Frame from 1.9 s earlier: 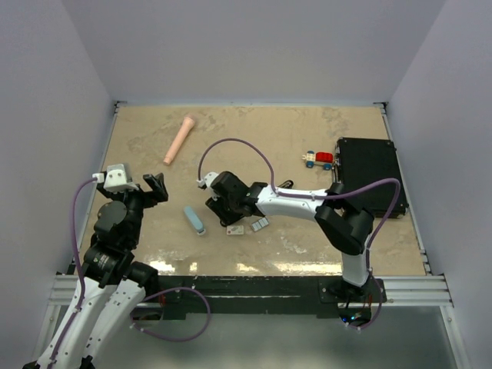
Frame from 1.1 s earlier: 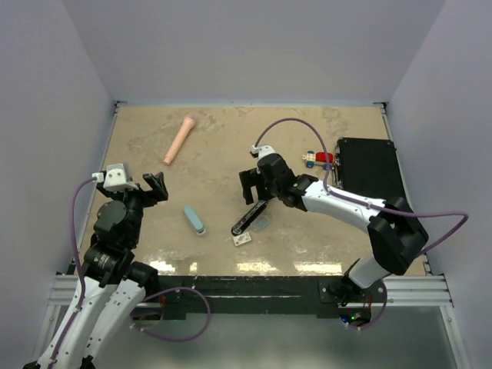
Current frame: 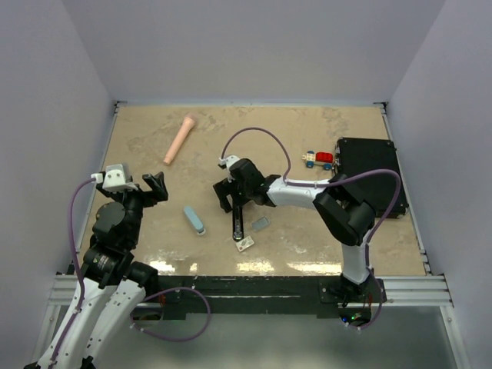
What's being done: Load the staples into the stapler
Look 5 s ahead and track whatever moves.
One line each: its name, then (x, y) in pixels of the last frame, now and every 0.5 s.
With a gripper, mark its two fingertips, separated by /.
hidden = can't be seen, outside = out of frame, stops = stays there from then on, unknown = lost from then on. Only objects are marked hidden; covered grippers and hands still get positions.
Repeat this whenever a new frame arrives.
robot's right gripper: (222, 205)/(241, 194) (230, 196)/(247, 185) (257, 213)/(263, 209) (260, 225)/(265, 222) (257, 223)/(261, 221) (258, 223)/(261, 221) (260, 224)/(264, 221) (258, 225)/(262, 222) (256, 222)/(259, 220) (256, 224)/(258, 223) (256, 220)/(259, 218)

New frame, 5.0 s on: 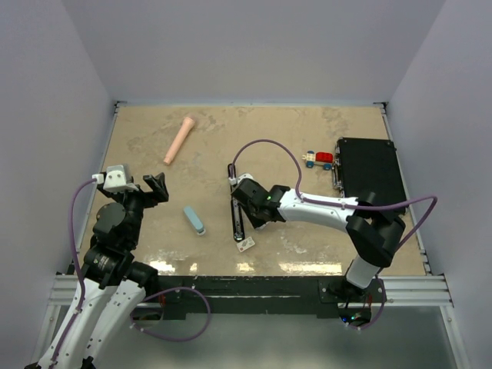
robot's right gripper: (256, 220)/(259, 218) (257, 222)/(259, 221) (259, 224)/(259, 224) (259, 224)/(261, 223) (255, 222)/(259, 219) (257, 225)/(262, 222) (257, 225)/(261, 222) (257, 222)/(259, 220) (238, 210)/(241, 209) stops

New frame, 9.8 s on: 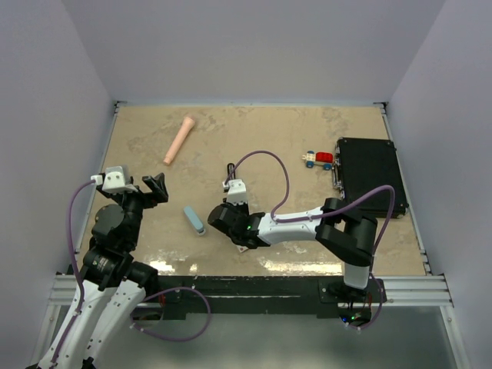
black stapler: (235, 202) (235, 202) (235, 202) (234, 202) (236, 202) (247, 202) (256, 202) (254, 201) (251, 199) stops
robot's left gripper: (133, 177)/(161, 173) (133, 177)/(161, 173) (133, 177)/(162, 173) (145, 175)/(174, 175) (178, 183)/(202, 188) (219, 207)/(242, 217) (241, 214)/(261, 224) (246, 220)/(256, 225) (242, 218)/(247, 221) (238, 219)/(243, 221) (238, 218)/(242, 221)
robot's right gripper: (233, 210)/(237, 210) (231, 212)/(239, 210) (226, 204)/(244, 199) (228, 171)/(244, 167) (228, 171)/(236, 169) (252, 171)/(261, 170) (259, 162)/(276, 162) (261, 166)/(274, 164) (252, 166)/(263, 163) (255, 167)/(259, 166) (253, 158)/(256, 156)

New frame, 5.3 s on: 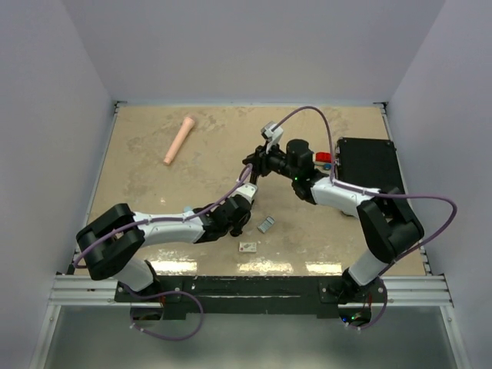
black stapler: (247, 198) (244, 202) (242, 205) (241, 206) (244, 201) (251, 198) (261, 202) (261, 203) (260, 203) (258, 200) (256, 198)
robot's left gripper: (238, 216)/(242, 219) (236, 215)/(240, 216) (234, 212)/(238, 214) (230, 208)/(237, 210) (214, 198)/(236, 201) (178, 182)/(204, 180) (156, 178)/(184, 176) (153, 180)/(183, 180) stops
robot's right gripper: (242, 163)/(246, 160) (237, 174)/(242, 170) (229, 193)/(234, 188) (236, 210)/(240, 205) (239, 203)/(246, 197) (231, 197)/(237, 192) (236, 213)/(239, 210) (240, 199)/(259, 190) (261, 210)/(270, 206) (264, 209)/(269, 207) (258, 205)/(263, 203)

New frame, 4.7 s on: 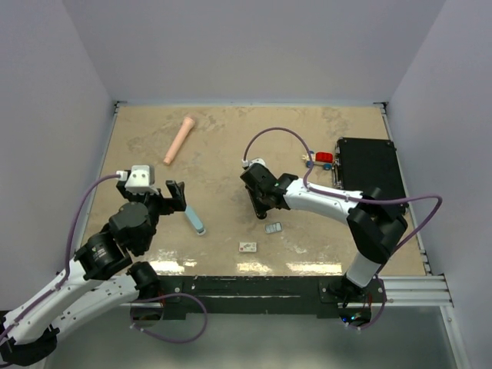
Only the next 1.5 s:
robot's left gripper: (152, 181)/(182, 182) (150, 181)/(181, 180) (118, 186)/(149, 177) (104, 193)/(131, 180)
robot's right gripper: (259, 208)/(264, 206) (250, 195)/(266, 188) (302, 154)/(331, 156) (338, 160)/(368, 169)

